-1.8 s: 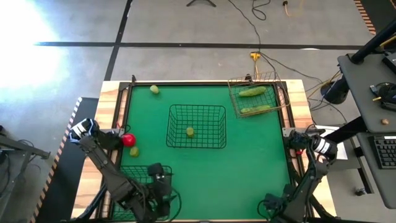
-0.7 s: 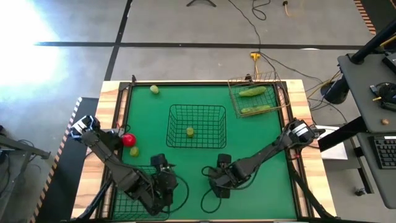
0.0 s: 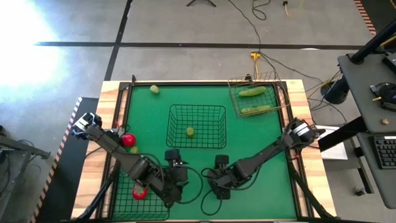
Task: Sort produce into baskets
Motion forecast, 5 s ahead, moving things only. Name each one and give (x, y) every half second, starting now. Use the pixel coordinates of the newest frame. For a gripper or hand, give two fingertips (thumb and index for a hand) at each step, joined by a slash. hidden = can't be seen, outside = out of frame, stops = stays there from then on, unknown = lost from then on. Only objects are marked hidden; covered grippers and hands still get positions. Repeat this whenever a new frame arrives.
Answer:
red tomato: hidden (208, 183) (207, 182) (212, 179) (216, 175) (215, 177) (209, 180) (203, 184) (187, 186) (143, 184) (150, 183)
robot's left gripper: (188, 164)/(189, 181) (200, 165)/(202, 182) (210, 174)/(211, 192) (211, 174)/(213, 190) (212, 169)/(215, 185) (213, 168)/(216, 184) (215, 170)/(218, 186) (211, 172)/(213, 184) (192, 179)/(194, 194) (138, 177)/(145, 189) (149, 185)/(158, 193)
robot's right gripper: (214, 185)/(214, 169) (222, 188)/(223, 170) (232, 199)/(234, 181) (235, 203)/(237, 184) (234, 202)/(236, 184) (226, 173)/(233, 159) (217, 179)/(223, 165) (219, 179)/(224, 164) stops

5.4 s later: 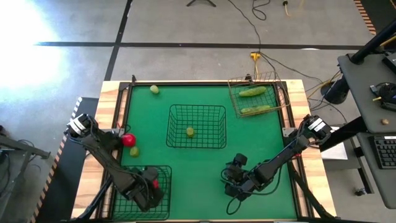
red tomato: (152, 184) (159, 199) stops
red tomato: (128, 140) (128, 140) (128, 140) (128, 140) (128, 141) (129, 143) (132, 148) (141, 157) (150, 165) hidden hidden
small green gherkin: (134, 151) (134, 151) (134, 151) (134, 151) (134, 151) hidden (158, 159) (161, 161) (163, 163) stops
robot's left gripper: (147, 182)/(157, 192) (146, 167)/(156, 180) (141, 138)/(149, 151) (126, 132)/(132, 144) (127, 135)/(129, 148) (130, 138)/(132, 151) (131, 142)/(133, 153) (130, 144)/(132, 153) (144, 149)/(146, 159) (148, 199)/(147, 212) (127, 190)/(131, 201)
robot's right gripper: (221, 179)/(226, 165) (222, 180)/(226, 165) (222, 180)/(226, 165) (221, 178)/(226, 164) (219, 176)/(226, 163) (219, 176)/(226, 163) (221, 176)/(228, 163) (221, 176)/(228, 163) (221, 176)/(228, 163) (222, 180)/(229, 166) (222, 209)/(227, 193)

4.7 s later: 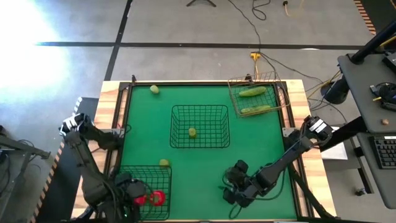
robot's left gripper: (137, 194)/(140, 206) (124, 186)/(129, 196) (121, 187)/(129, 200) (149, 167)/(156, 182) (159, 137)/(169, 149) (159, 150)/(170, 160) (161, 155)/(172, 161) (162, 158)/(173, 164) (163, 159)/(173, 166) (162, 156)/(172, 163) (162, 155)/(171, 160)
robot's right gripper: (219, 185)/(226, 171) (225, 221)/(229, 204) outside/(229, 217) (221, 222)/(224, 204) outside/(227, 204) (238, 216)/(239, 197) (245, 222)/(245, 204) (249, 222)/(248, 204) (251, 221)/(251, 203) stops

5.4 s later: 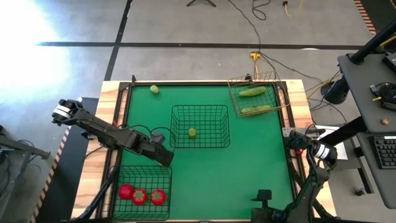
red tomato: (158, 197) (158, 197) (157, 198) (157, 199) (160, 192) (163, 186) (164, 188) stops
red tomato: (139, 197) (139, 197) (139, 198) (139, 198) (142, 194) (146, 191) stops
robot's left gripper: (161, 154)/(171, 158) (162, 159)/(165, 161) (167, 164)/(167, 164) (167, 168)/(167, 168) (164, 156)/(164, 156) (168, 153)/(168, 153) (163, 153)/(163, 153) (158, 144)/(158, 144) (154, 138)/(156, 139) (146, 136)/(156, 140) (148, 138)/(158, 143)
robot's right gripper: (252, 219)/(252, 202) (252, 219)/(252, 201) (251, 219)/(252, 201) (250, 217)/(250, 199) stops

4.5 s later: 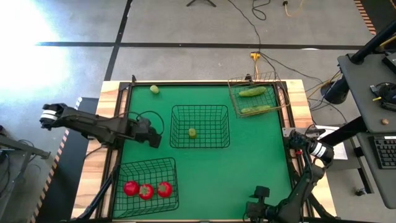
small green gherkin: hidden hidden hidden (170, 136) hidden hidden hidden (191, 134) (186, 140) stops
robot's left gripper: (146, 136)/(156, 140) (148, 138)/(158, 143) (149, 140)/(156, 143) (163, 140)/(169, 144) (181, 127)/(188, 131) (189, 126)/(195, 130) (190, 129)/(196, 133) (187, 127)/(196, 133) (177, 111)/(186, 119) (162, 94)/(172, 99) (155, 81)/(165, 85)
robot's right gripper: (248, 215)/(250, 198) (248, 215)/(250, 198) (247, 215)/(250, 198) (240, 214)/(242, 196) outside/(237, 209) outside/(240, 213) outside/(240, 213) outside/(239, 212) outside/(237, 209) (229, 215)/(232, 197) (231, 192)/(235, 176)

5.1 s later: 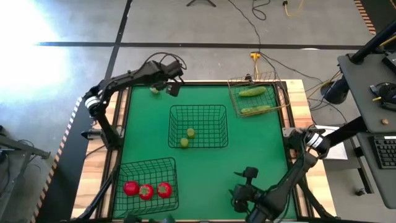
red tomato: (164, 190) (164, 190) (164, 190) (164, 190) (164, 193) (166, 196) (166, 200) (165, 206) (163, 207) (161, 207) (159, 207)
red tomato: (146, 191) (146, 191) (146, 191) (146, 192) hidden hidden hidden (148, 202) (146, 202) stops
small green gherkin: (154, 89) (154, 89) (154, 89) (154, 89) (152, 90) (148, 92) (146, 93) (147, 92) (147, 92) (146, 92) (143, 92)
black wire basket: (147, 188) (147, 188) (147, 188) (146, 189) (147, 191) (148, 194) (148, 197) (148, 200) (147, 199) stops
human hand: outside outside (148, 218)/(128, 218) (146, 210)/(122, 212) (148, 209)/(122, 211) (152, 213)/(127, 213) (152, 216)/(129, 214) (148, 218)/(130, 214) (144, 219)/(128, 215) (139, 221)/(126, 216) (137, 222)/(127, 216)
robot's left gripper: (156, 83)/(165, 87) (152, 90)/(162, 91) (149, 86)/(158, 86) (149, 82)/(157, 80) (147, 83)/(156, 82) (150, 88)/(158, 89) (149, 90)/(159, 92) (144, 89)/(153, 93) (143, 88)/(151, 93) (144, 88)/(149, 93) (144, 91)/(146, 94)
robot's right gripper: (230, 190)/(235, 174) (234, 173)/(239, 157) (234, 163)/(238, 148) (232, 157)/(237, 142) (230, 155)/(234, 140) (231, 152)/(234, 137) (232, 152)/(235, 137) stops

